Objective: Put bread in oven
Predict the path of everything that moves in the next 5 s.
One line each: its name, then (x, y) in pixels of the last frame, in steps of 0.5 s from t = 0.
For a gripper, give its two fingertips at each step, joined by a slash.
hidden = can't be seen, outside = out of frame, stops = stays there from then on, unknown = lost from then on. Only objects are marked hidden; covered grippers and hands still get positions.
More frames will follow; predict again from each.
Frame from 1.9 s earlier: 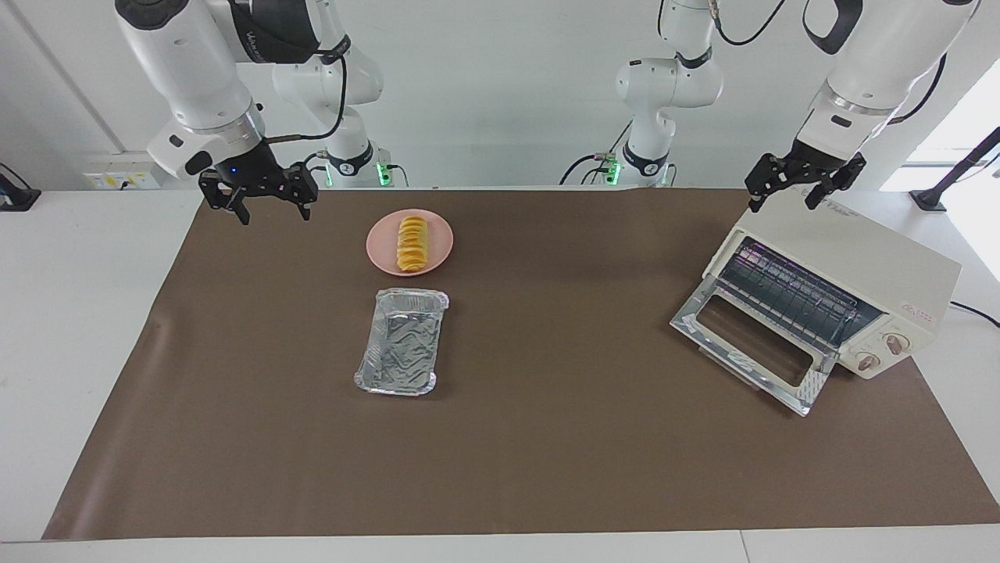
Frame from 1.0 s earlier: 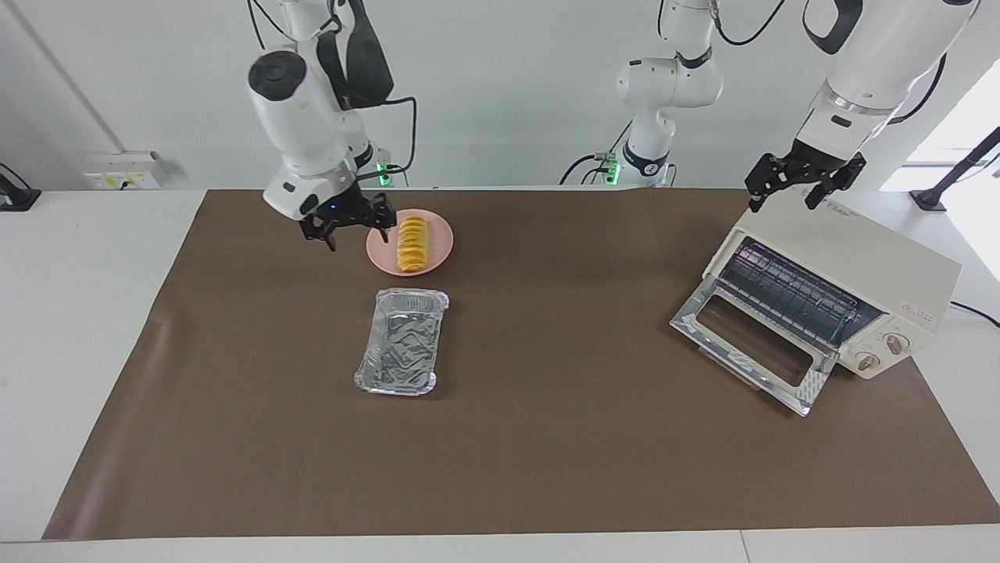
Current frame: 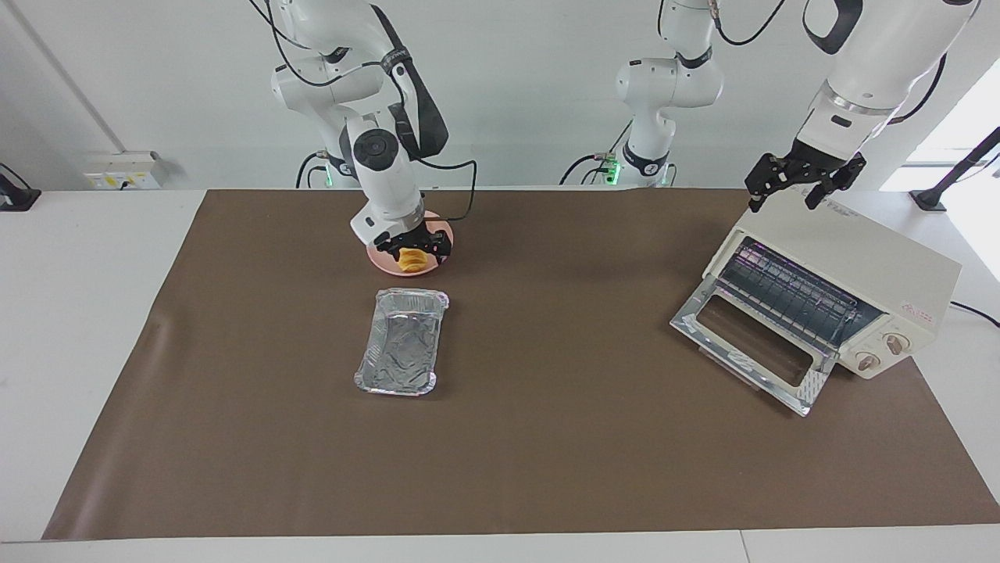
yellow ridged bread: (412, 242) (412, 242) (412, 242) (405, 229) (408, 290) (413, 340) (417, 349) (419, 347) (419, 347) (421, 349) (440, 357)
aluminium foil tray: (403, 341) (403, 341) (403, 341) (403, 341) (403, 341) (403, 341) (403, 341) (405, 341) (405, 341) (408, 342) (431, 349)
robot's right gripper: (398, 251)/(436, 254) (397, 242)/(433, 244) (408, 244)/(420, 246) (407, 229)/(411, 229) (392, 279)/(396, 279) (413, 343)/(417, 343) (408, 346)/(425, 346) (359, 339)/(403, 340) (352, 338)/(388, 340) (372, 339)/(374, 339) (412, 339)/(412, 339)

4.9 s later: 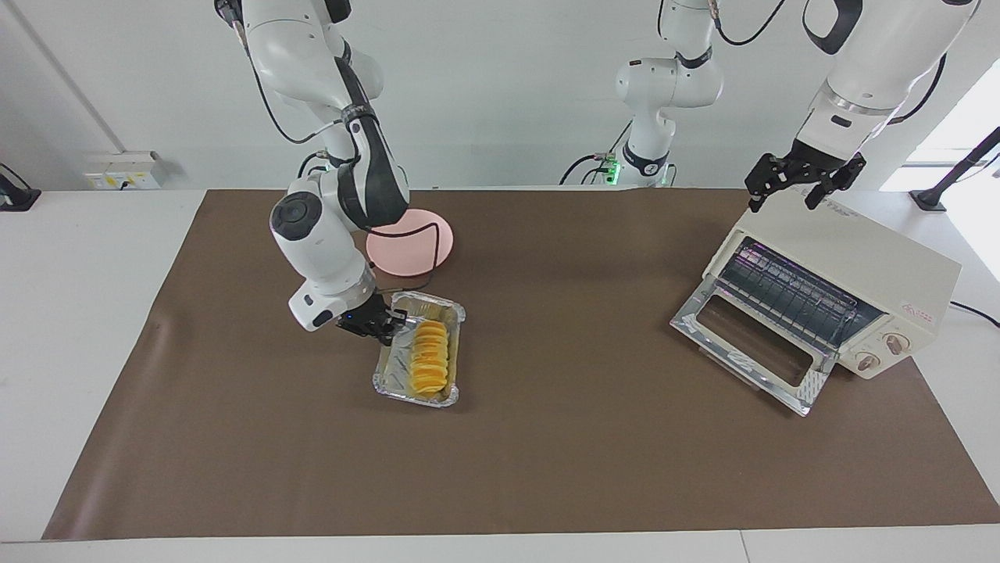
yellow ridged bread: (430, 357) (510, 360) (569, 363) stops
aluminium foil tray: (420, 349) (503, 353) (564, 357) stops
robot's left gripper: (757, 208)/(810, 205) (757, 208)/(810, 205) (757, 208)/(810, 205) (757, 208)/(810, 205) (757, 208)/(809, 204) (739, 204)/(791, 201) (652, 243)/(702, 244) (545, 320)/(592, 321) (516, 340)/(560, 338) (512, 347)/(555, 341) (513, 351)/(543, 343)
robot's right gripper: (398, 341)/(398, 341) (501, 335)/(501, 335) (525, 352)/(530, 352) (459, 342)/(502, 339) (311, 291)/(367, 288) (264, 265)/(320, 263) (262, 258)/(318, 257) (254, 259)/(311, 257) (249, 258)/(305, 257) (245, 252)/(302, 251) (241, 240)/(300, 239)

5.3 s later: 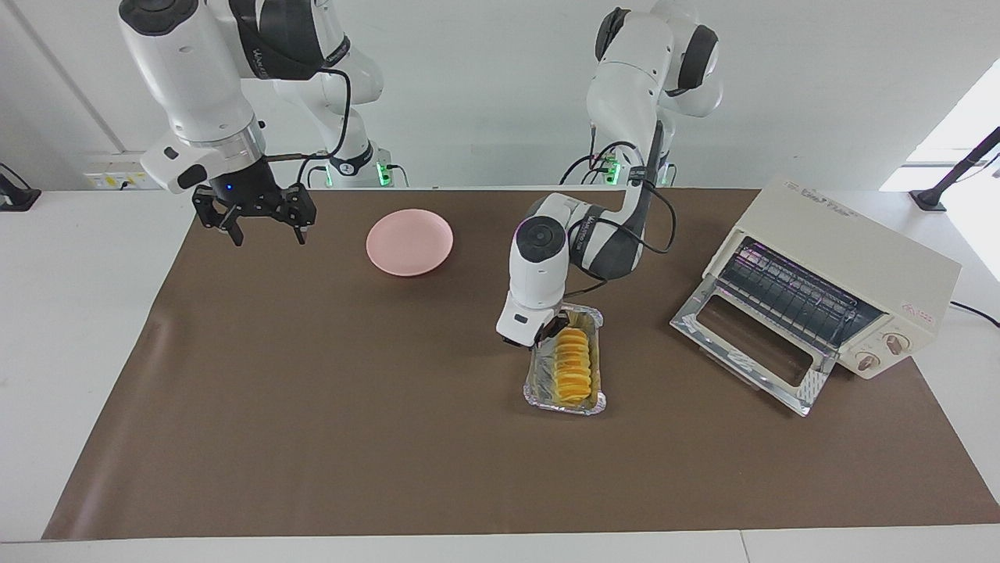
yellow ridged bread: (573, 364) (675, 344) (772, 331) (796, 315) (798, 298) (804, 293) stops
aluminium foil tray: (566, 358) (667, 340) (764, 330) (790, 318) (793, 302) (800, 297) stops
robot's left gripper: (532, 348)/(540, 346) (621, 338)/(622, 338) (729, 345)/(730, 344) (754, 320)/(754, 319) (757, 303)/(758, 302) (771, 303)/(771, 303) (772, 315)/(785, 299) (782, 337)/(811, 302) (800, 284)/(840, 255) (791, 216)/(839, 201) (769, 191)/(819, 183)

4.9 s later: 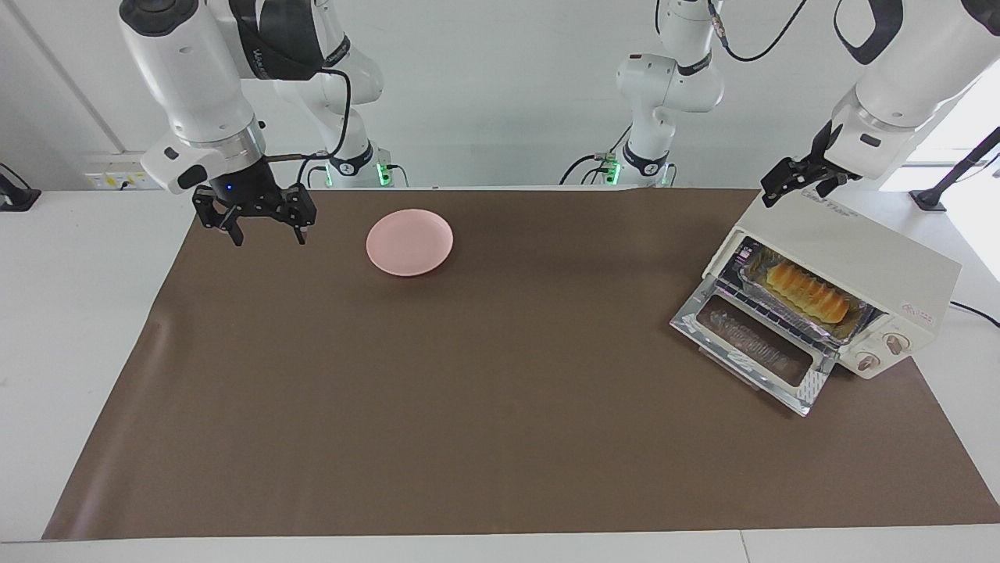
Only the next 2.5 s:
robot's left gripper: (770, 195)/(820, 186) (762, 191)/(812, 183) (762, 193)/(812, 186) (766, 199)/(816, 193) (763, 205)/(813, 199) (754, 214)/(803, 208)

